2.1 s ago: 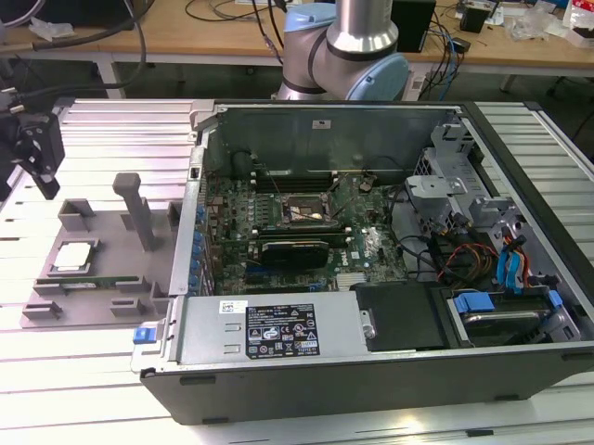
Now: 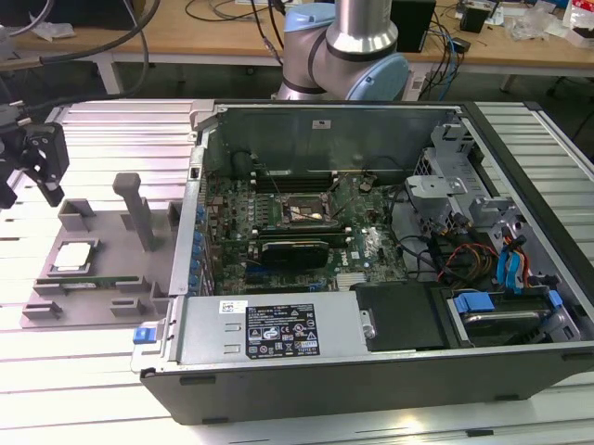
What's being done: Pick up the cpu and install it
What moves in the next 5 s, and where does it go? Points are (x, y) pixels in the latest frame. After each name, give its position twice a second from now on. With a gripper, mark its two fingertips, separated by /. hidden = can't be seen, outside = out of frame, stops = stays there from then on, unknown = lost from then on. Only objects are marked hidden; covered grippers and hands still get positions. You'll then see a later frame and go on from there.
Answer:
gripper: (62, 207)/(19, 208) (63, 208)/(20, 210) (63, 210)/(21, 211) (65, 211)/(23, 213) (65, 213)/(24, 215) (66, 214)/(25, 216) (68, 217)/(27, 219) (69, 218)/(28, 220) (70, 220)/(29, 222) (71, 222)/(31, 223) (72, 224)/(32, 226)

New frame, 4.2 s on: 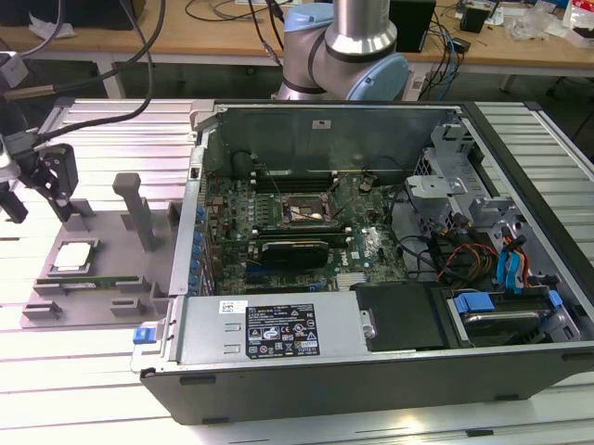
gripper: (70, 221)/(30, 222) (72, 223)/(31, 224) (73, 225)/(33, 226) (74, 226)/(34, 228) (75, 228)/(35, 230) (76, 229)/(36, 231) (78, 232)/(39, 234) (81, 236)/(42, 238) (84, 239)/(45, 242) stops

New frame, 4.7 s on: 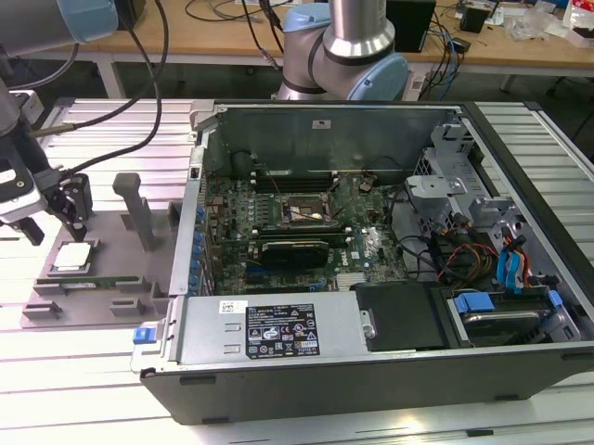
gripper: (84, 241)/(47, 244) (86, 243)/(48, 246) (87, 245)/(49, 248) (87, 246)/(50, 249) (88, 247)/(51, 250) (89, 248)/(52, 251) (90, 249)/(53, 253) (91, 251)/(54, 254) (91, 252)/(55, 255) (93, 254)/(56, 257) (94, 256)/(58, 260)

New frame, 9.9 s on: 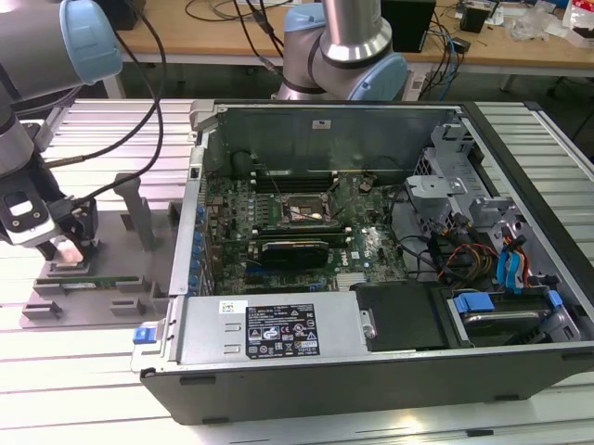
silver CPU chip: (69, 252) (67, 250) (65, 248) (63, 246) (62, 243) (60, 242) (59, 240) (58, 239) (55, 235) (53, 233) (49, 228)
gripper: (90, 255)/(59, 258) (88, 252)/(56, 255) (86, 250)/(55, 253) (85, 249)/(54, 251) (84, 247)/(52, 249) (83, 244)/(51, 247) (82, 243)/(49, 245) (81, 241)/(48, 244) (79, 239)/(46, 241) (77, 236)/(44, 239) (76, 234)/(43, 237)

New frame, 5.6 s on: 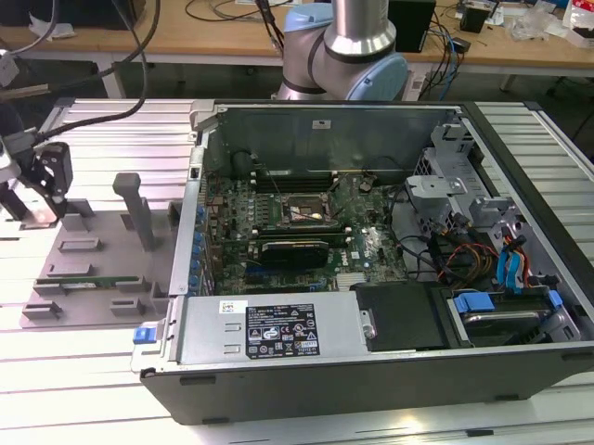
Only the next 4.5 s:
silver CPU chip: (39, 215) (34, 208) (29, 199) (20, 185) (10, 169) (1, 153) (0, 149) (2, 147) (8, 147) (21, 147)
gripper: (66, 218)/(31, 220) (61, 209)/(25, 212) (55, 200)/(18, 202) (45, 185)/(6, 187) (38, 174)/outside (28, 159)/outside (26, 155)/outside (28, 155)/outside (42, 155)/(0, 158) (54, 155)/(13, 157)

